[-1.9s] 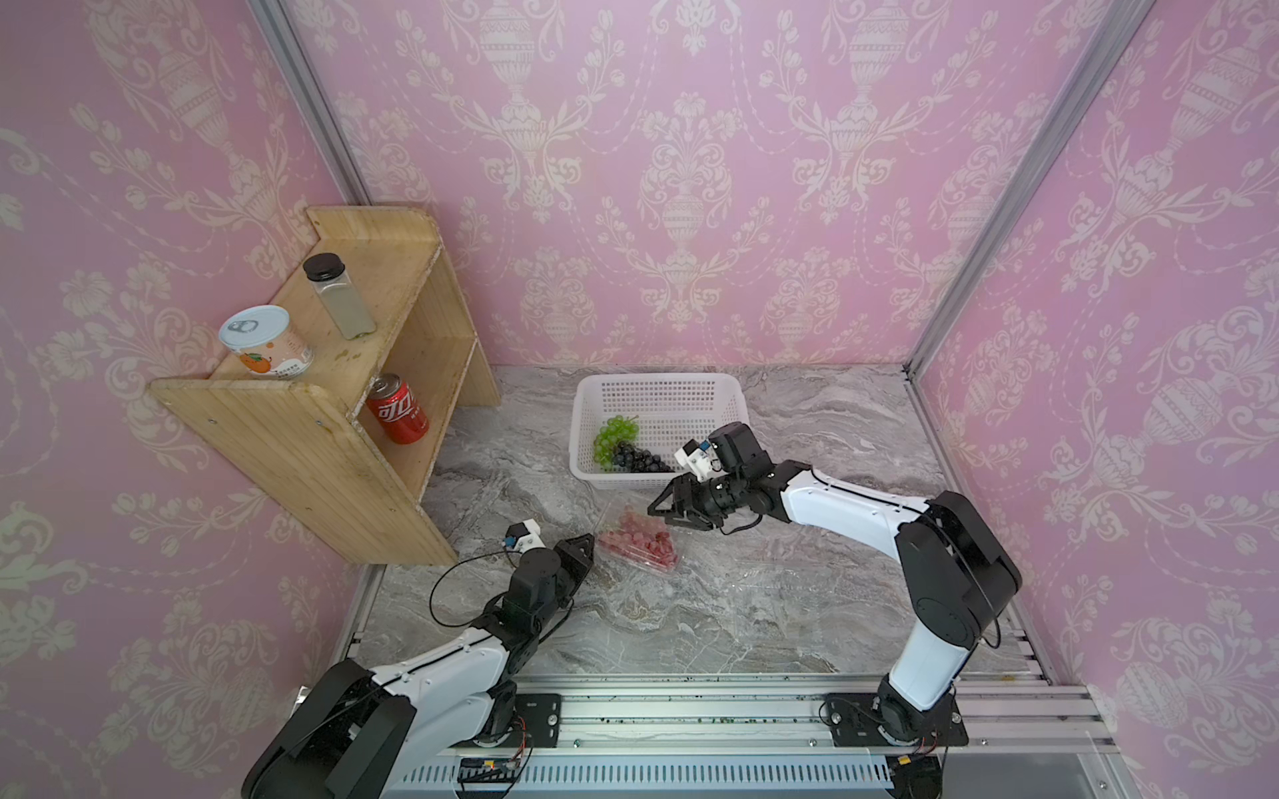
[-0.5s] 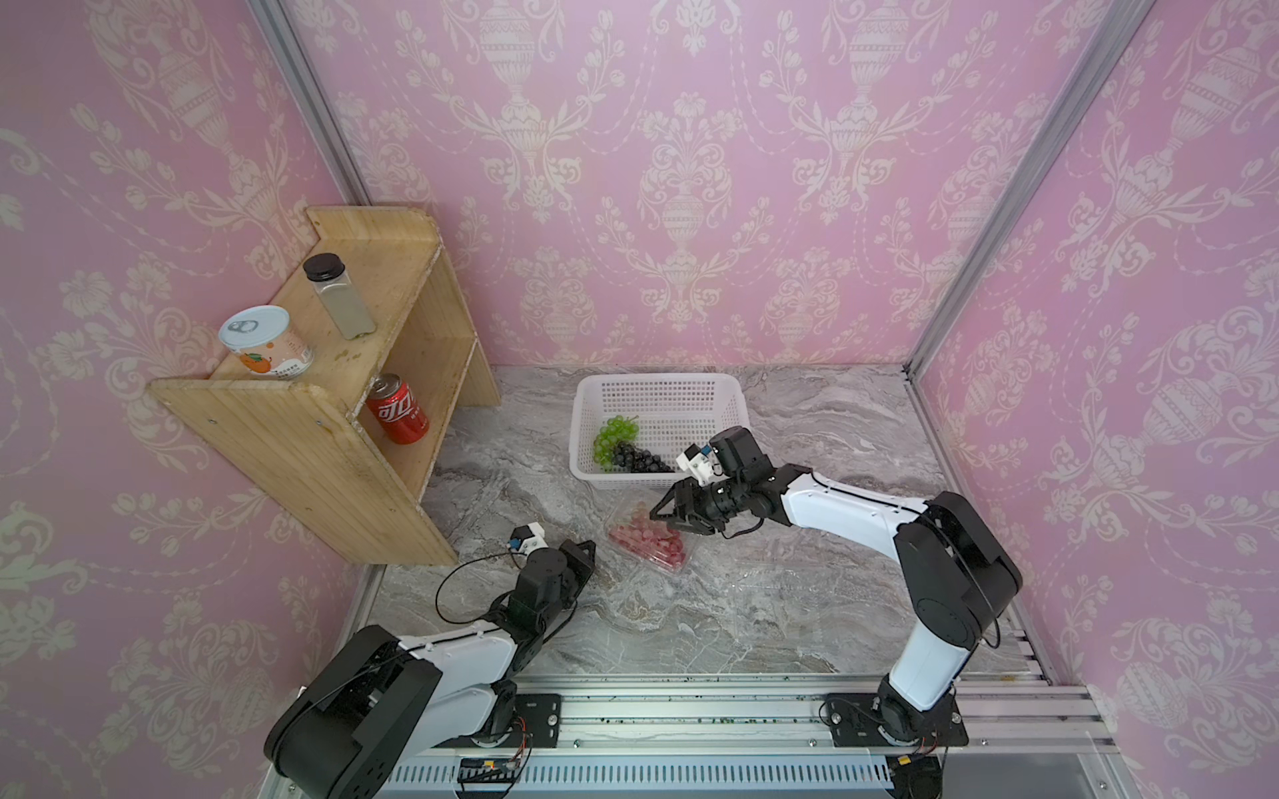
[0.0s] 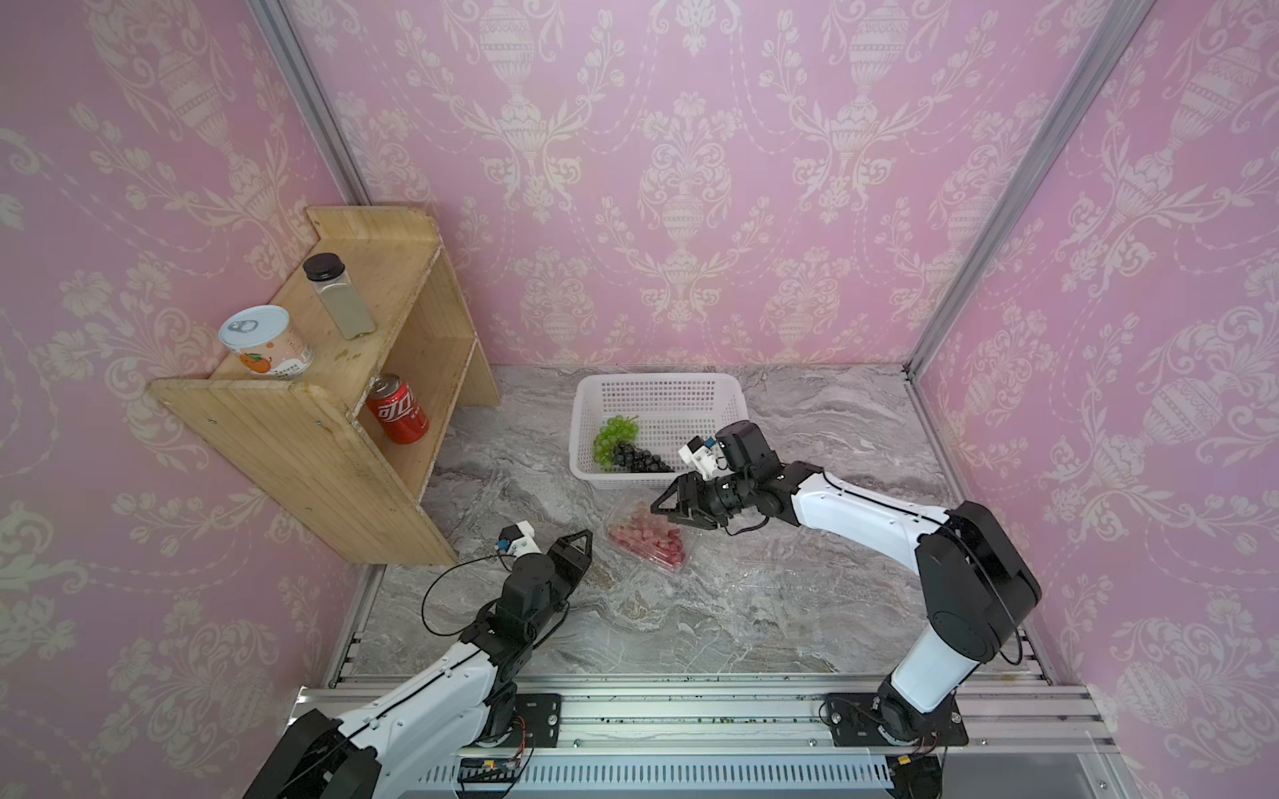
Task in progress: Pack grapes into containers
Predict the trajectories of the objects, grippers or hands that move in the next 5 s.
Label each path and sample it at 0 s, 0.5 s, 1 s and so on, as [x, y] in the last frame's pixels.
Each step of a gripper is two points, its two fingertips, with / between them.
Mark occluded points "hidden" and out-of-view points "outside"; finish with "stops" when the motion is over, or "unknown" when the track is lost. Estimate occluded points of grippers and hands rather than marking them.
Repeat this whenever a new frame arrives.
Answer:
clear container of red grapes: [647, 537] [647, 537] [649, 537] [651, 538] [655, 541] [659, 543] [659, 541] [656, 539] [643, 539] [608, 535] [594, 537]
robot's left gripper: [581, 548]/[590, 534] [593, 542]/[600, 530] [597, 540]/[603, 531] [604, 534]/[607, 530] [608, 532]/[609, 530] [608, 532]/[614, 522] [589, 522]/[604, 507] [588, 531]/[605, 516] [585, 532]/[602, 517] [573, 528]/[591, 513] [572, 526]/[593, 512]
robot's right gripper: [652, 509]/[668, 518] [651, 512]/[667, 520] [651, 514]/[666, 522] [651, 515]/[666, 523] [652, 517]/[668, 526] [654, 520]/[669, 529] [671, 514]/[693, 522] [703, 536]/[736, 542] [667, 536]/[699, 537] [617, 536]/[649, 533] [617, 545]/[649, 542]

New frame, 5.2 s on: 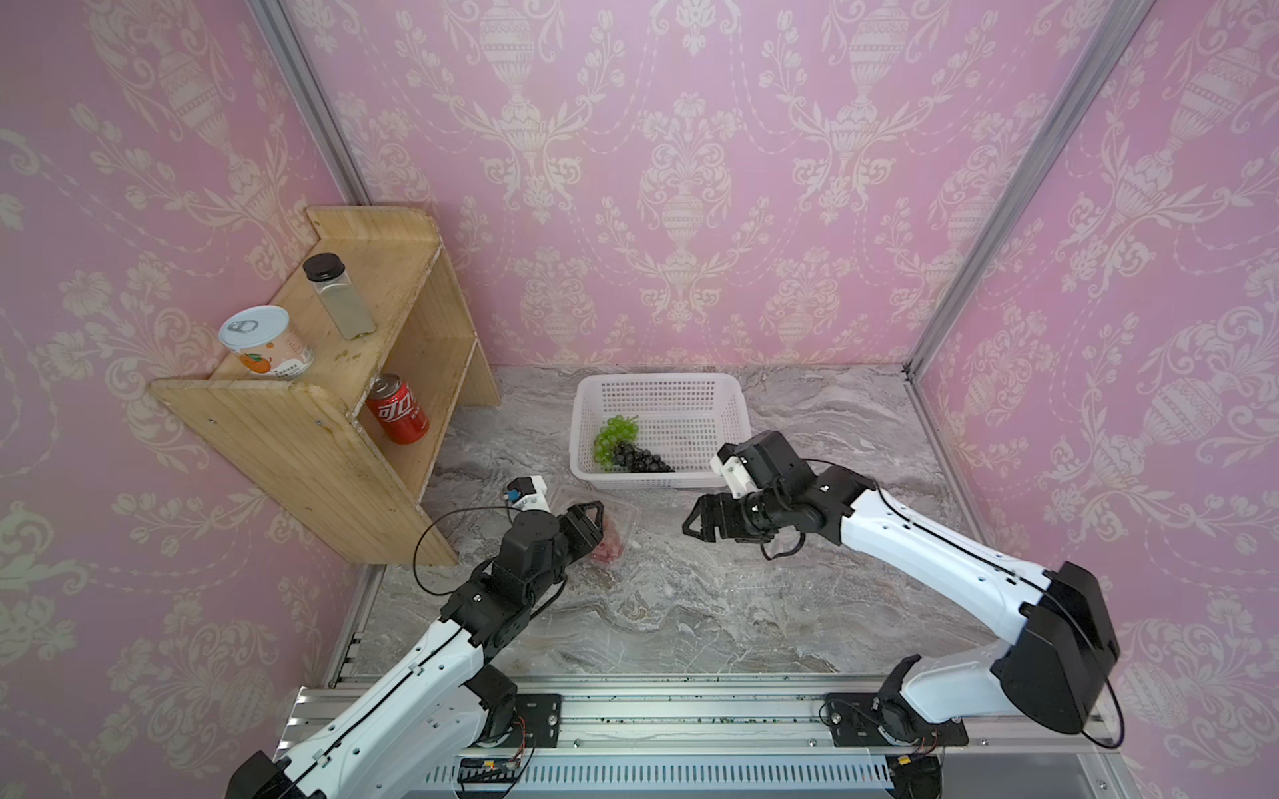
clear clamshell container: [791, 609] [791, 609] [781, 603] [752, 587] [731, 573] stops
robot's left gripper: [581, 519]/[602, 506] [611, 512]/[633, 502] [612, 510]/[633, 500] [611, 510]/[632, 500] [608, 512]/[629, 501] [601, 482]/[625, 467] [589, 464]/[611, 445] stops
robot's right gripper: [684, 529]/[720, 531] [791, 588]/[840, 601] [786, 588]/[833, 604] [748, 570]/[790, 583] [723, 549]/[764, 557] [710, 472]/[754, 474] [636, 426]/[671, 420] [631, 478]/[662, 466] [644, 477]/[655, 473] [645, 449]/[645, 449] [624, 455]/[652, 444]

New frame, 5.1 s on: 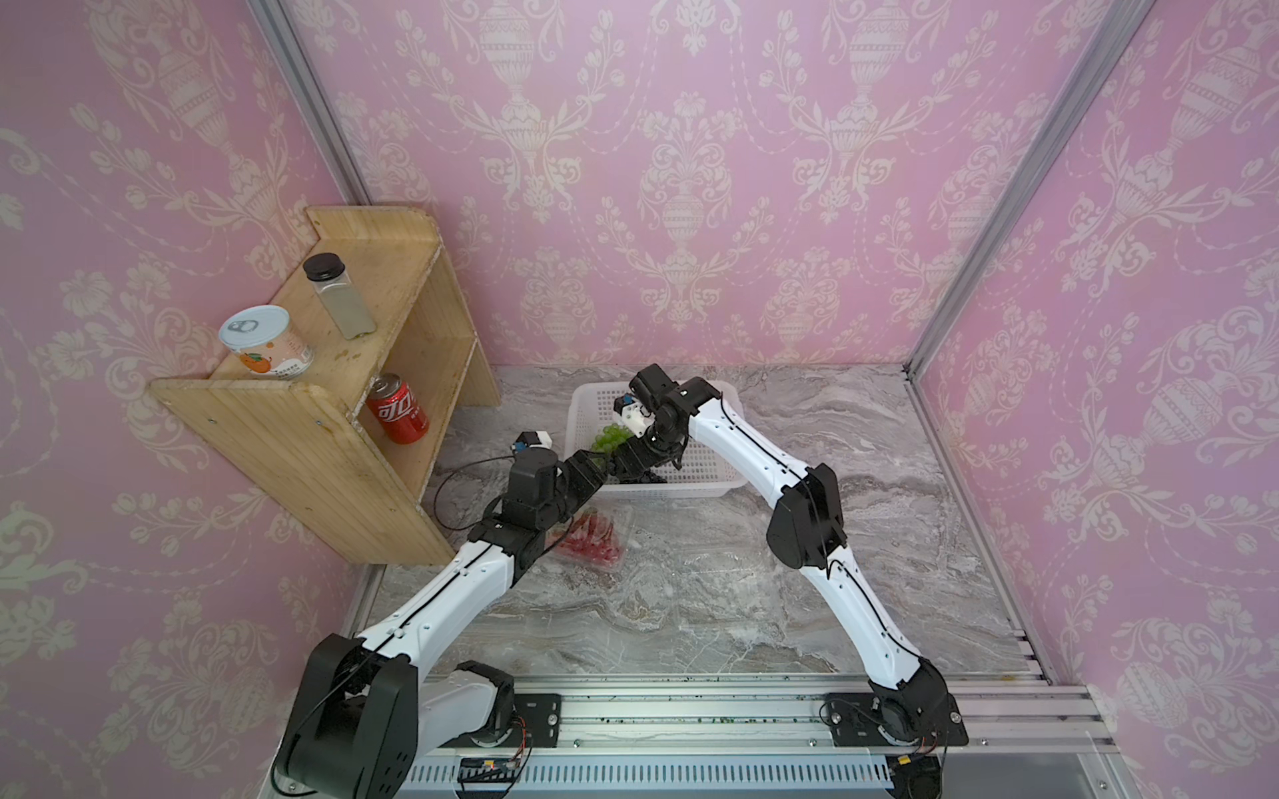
black grape bunch: [632, 469] [632, 473] [632, 473] [646, 435] [675, 455] [728, 574] [724, 587] [729, 597] stops
robot's left gripper: [588, 477]/[607, 457] [592, 481]/[611, 460] [594, 477]/[612, 456] [594, 476]/[612, 455] [593, 462]/[611, 441] [588, 451]/[608, 432] [589, 454]/[609, 435] [588, 454]/[608, 435] [585, 458]/[606, 438] [575, 468]/[598, 447] [587, 429]/[615, 413]
robot's right gripper: [622, 474]/[650, 460] [632, 486]/[658, 468] [644, 482]/[645, 481] [651, 441]/[653, 441] [692, 452]/[694, 451] [752, 587]/[754, 586] [733, 596]/[736, 594] [728, 578]/[758, 564] [655, 460]/[687, 447] [607, 465]/[644, 454] [613, 476]/[650, 469]

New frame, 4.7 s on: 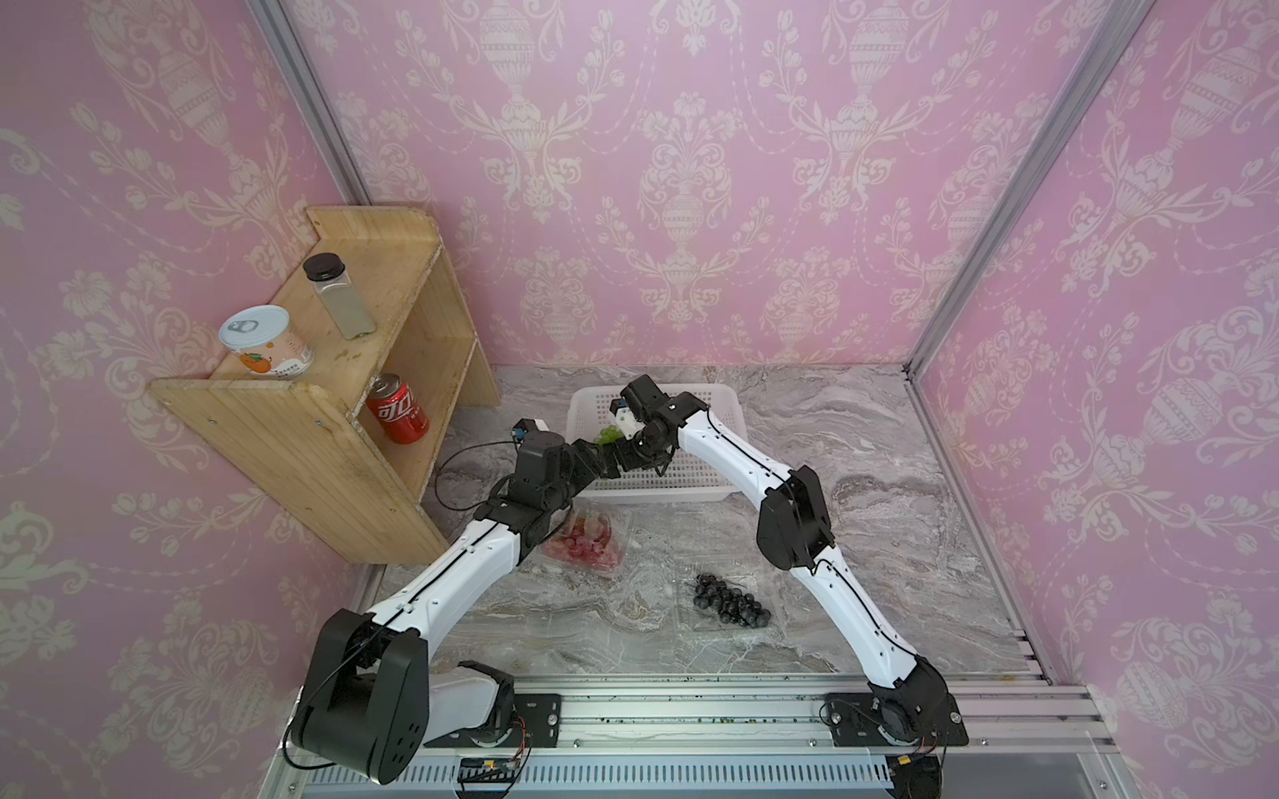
green grape bunch: [610, 449] [608, 451] [606, 453] [601, 453] [601, 452] [600, 453] [602, 457] [606, 461] [616, 443] [635, 432] [675, 494]
robot's left gripper: [576, 468]/[599, 448] [596, 416]/[626, 403] [604, 438]/[636, 433] [601, 460]/[632, 461] [600, 437]/[633, 438] [599, 434]/[630, 438] [598, 442]/[629, 446] [608, 447]/[614, 448] [610, 430]/[614, 431] [644, 398]/[648, 399] [684, 452]/[688, 454]
robot's right gripper: [602, 473]/[638, 464] [645, 445]/[683, 443] [679, 415]/[715, 417] [684, 420]/[718, 423] [687, 417]/[720, 420] [688, 416]/[720, 420] [688, 416]/[720, 420] [688, 416]/[720, 421] [691, 417]/[723, 422] [728, 406]/[760, 413] [764, 446]/[799, 452]

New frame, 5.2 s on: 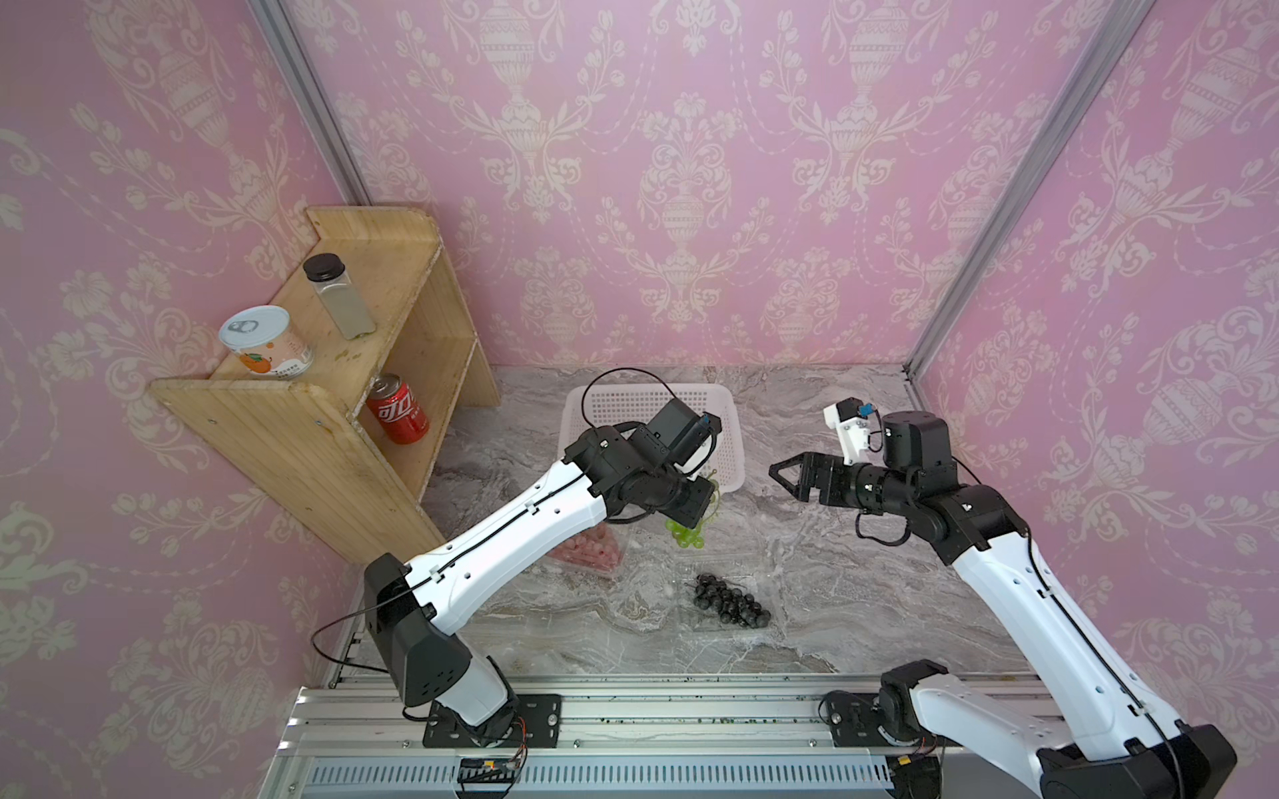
white plastic basket: [652, 439] [652, 439] [652, 439] [652, 439] [652, 439] [652, 439] [650, 435] [649, 428] [647, 421] stops
green grape bunch: [691, 519] [693, 561] [696, 587] [703, 592] [709, 597] stops
robot's left gripper: [694, 500]/[698, 502] [712, 562]/[715, 564] [704, 581]/[707, 583] [720, 585]/[730, 593] [718, 559]/[748, 583] [659, 547]/[698, 549] [659, 512]/[692, 502] [662, 486]/[692, 474] [658, 481]/[689, 471] [668, 515]/[699, 502] [665, 525]/[698, 511]
robot's right gripper: [771, 470]/[806, 475] [777, 493]/[811, 498] [779, 500]/[813, 504] [779, 502]/[814, 507] [778, 508]/[813, 513] [764, 513]/[797, 528] [745, 484]/[771, 502] [742, 471]/[767, 488] [747, 478]/[773, 497] [750, 497]/[777, 519] [751, 500]/[778, 522]

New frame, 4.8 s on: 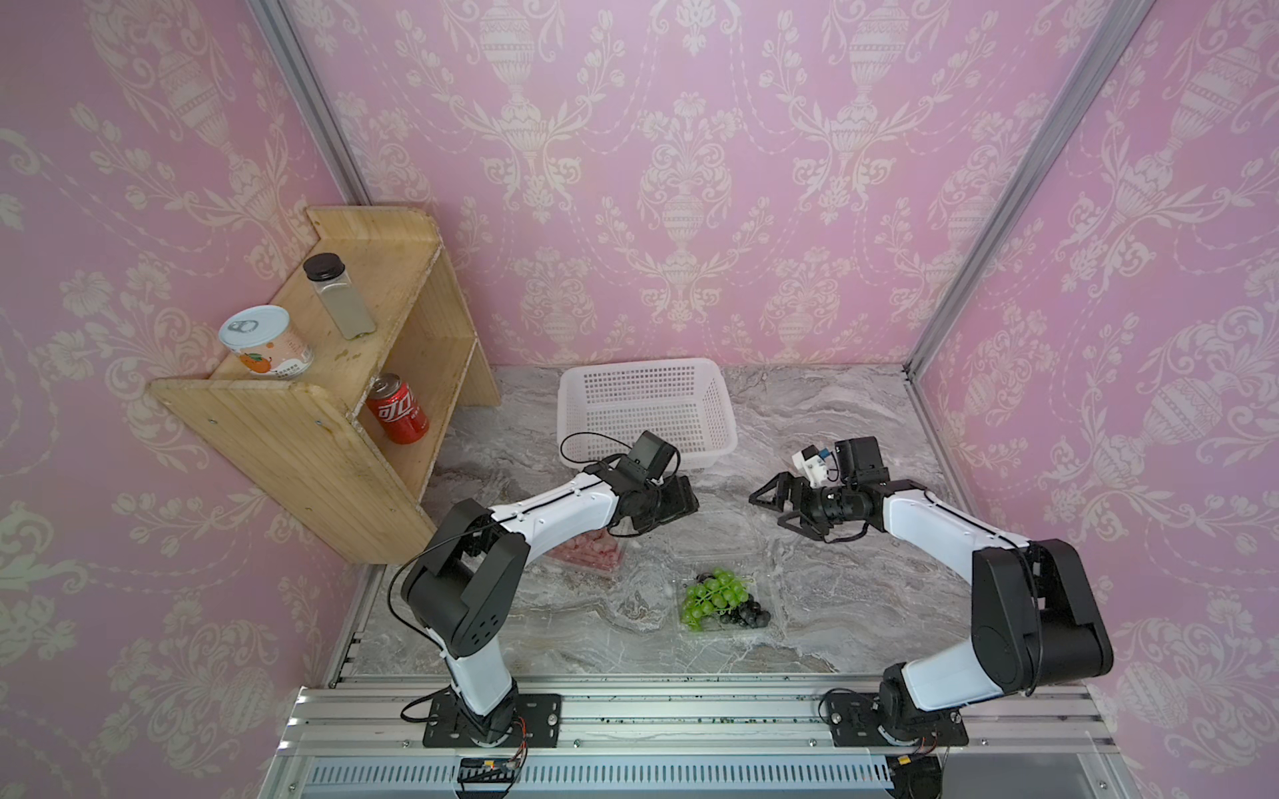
robot's left gripper: [666, 518]/[697, 505] [659, 533]/[692, 519] [675, 530]/[708, 514] [688, 517]/[720, 502] [692, 519]/[723, 504] [694, 524]/[725, 510] [705, 511]/[736, 496] [707, 504]/[738, 489] [709, 486]/[741, 472] [700, 475]/[732, 460] [695, 467]/[728, 453]
robot's right gripper: [751, 499]/[777, 521] [750, 498]/[774, 520] [748, 503]/[770, 525] [747, 509]/[769, 532] [761, 515]/[790, 539] [758, 523]/[782, 551] [750, 504]/[771, 533] [754, 482]/[773, 507] [753, 489]/[774, 513] [755, 489]/[777, 511] [731, 515]/[753, 529]

